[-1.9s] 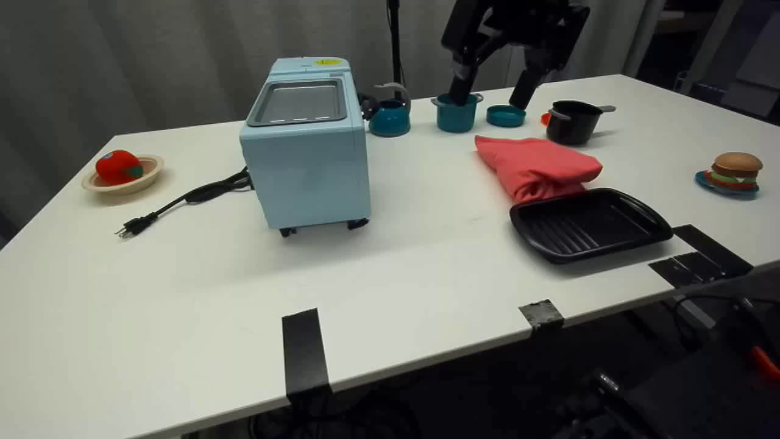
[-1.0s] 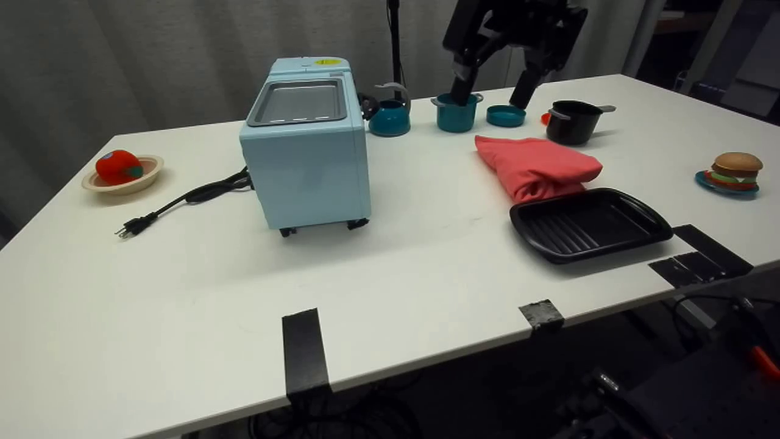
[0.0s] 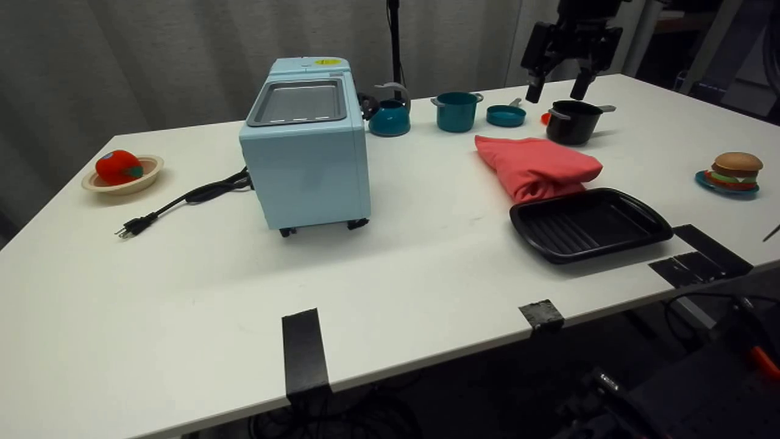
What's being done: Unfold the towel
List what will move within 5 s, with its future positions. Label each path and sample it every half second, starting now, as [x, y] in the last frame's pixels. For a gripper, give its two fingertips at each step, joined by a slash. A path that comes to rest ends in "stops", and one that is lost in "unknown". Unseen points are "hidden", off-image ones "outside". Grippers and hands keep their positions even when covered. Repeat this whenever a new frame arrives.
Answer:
red cloth: [537, 165] [537, 165] [537, 165] [537, 165] [537, 165] [537, 165] [535, 166] [528, 167] [513, 172] [498, 176] [487, 179]
gripper: [575, 98]/[534, 102] [605, 112]/[565, 115] [605, 118]/[565, 122] [609, 126]/[569, 130] [620, 150]/[579, 151] [604, 178]/[570, 177] [582, 184]/[572, 184] [553, 161]/[552, 161] [491, 135]/[490, 135] [444, 142]/[443, 143] [449, 157]/[437, 160]

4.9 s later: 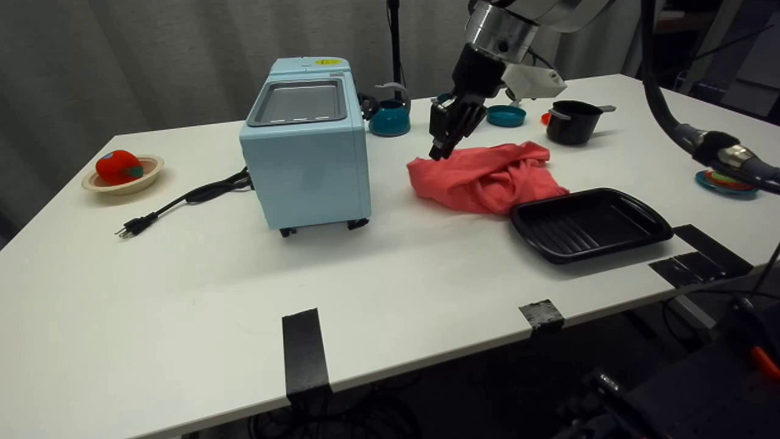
red cloth: [487, 179] [487, 179] [486, 179] [485, 179] [485, 179] [485, 178] [478, 179] [469, 180] stops
gripper: [442, 157]/[435, 159] [475, 143]/[452, 145] [511, 137]/[479, 137] [530, 143]/[494, 144] [523, 153]/[496, 152] [505, 152]/[500, 152] [471, 139]/[470, 139] [425, 154]/[424, 154] [438, 147]/[421, 146] [510, 135]/[473, 136] [533, 155]/[498, 159]

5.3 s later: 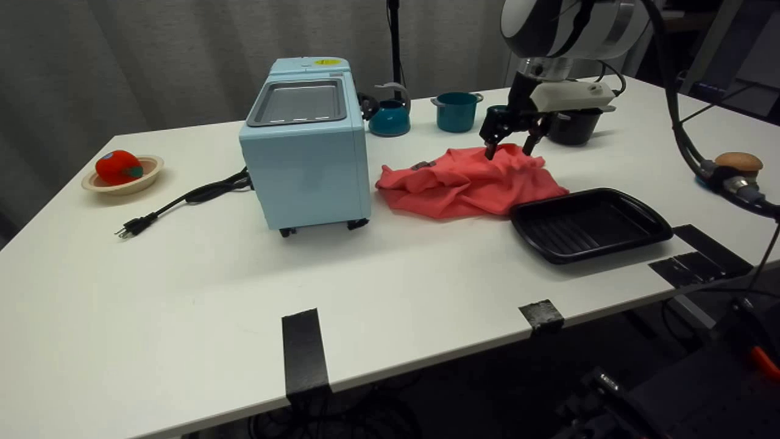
red cloth: [472, 182] [472, 182] [472, 182] [472, 182] [472, 182] [472, 181] [473, 181] [478, 184] [488, 192] [499, 200] [501, 201]
gripper: [525, 154]/[490, 159] [501, 153]/[468, 157] [493, 157]/[465, 161] [492, 164]/[469, 167] [488, 169]/[476, 170] [482, 169]/[482, 169] [476, 164]/[475, 164] [527, 146]/[527, 146] [684, 171]/[671, 178] [671, 163]/[637, 182] [584, 157]/[546, 172]

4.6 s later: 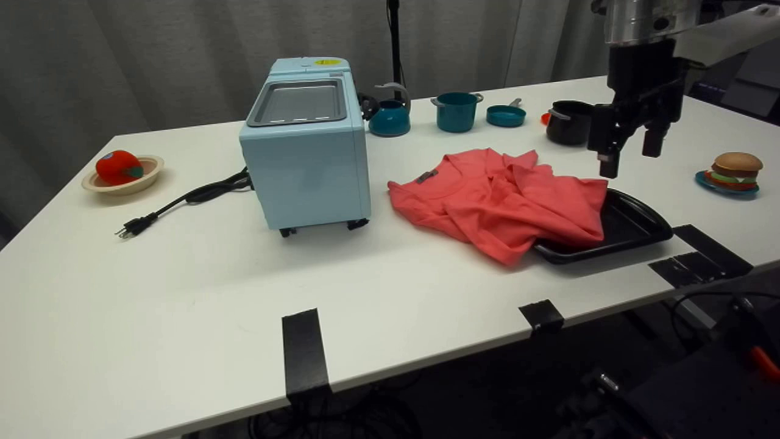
red cloth: [501, 201] [501, 201] [501, 201] [501, 201] [501, 201] [511, 202] [536, 203] stops
gripper: [651, 156]/[613, 176] [574, 162]/[537, 176] [546, 180]/[512, 194] [525, 188]/[507, 196] [517, 176]/[516, 177] [594, 175]/[592, 176] [705, 182]/[691, 189] [699, 170]/[654, 189] [617, 170]/[567, 182] [588, 202]/[546, 210] [566, 221]/[551, 223]

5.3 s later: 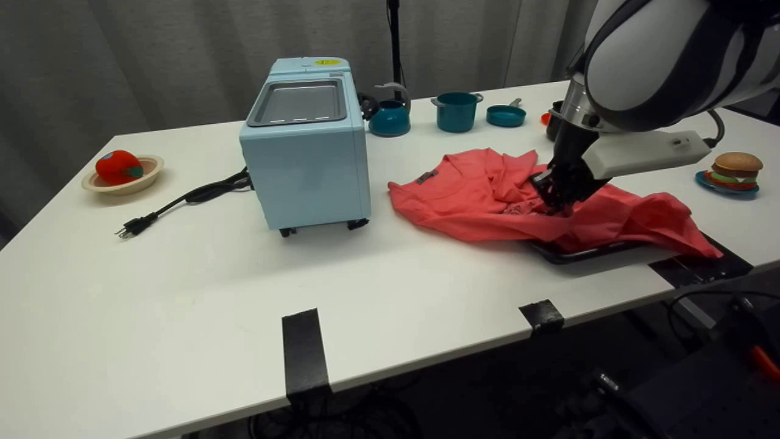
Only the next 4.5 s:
red cloth: [540, 205] [541, 206] [545, 213] [557, 234] stops
gripper: [553, 220]/[551, 220] [577, 229]/[575, 230] [628, 243]/[619, 246] [692, 259]/[649, 270] [675, 228]/[618, 237] [618, 157]/[567, 164] [591, 94]/[542, 99] [593, 37]/[543, 42] [597, 13]/[545, 16] unknown

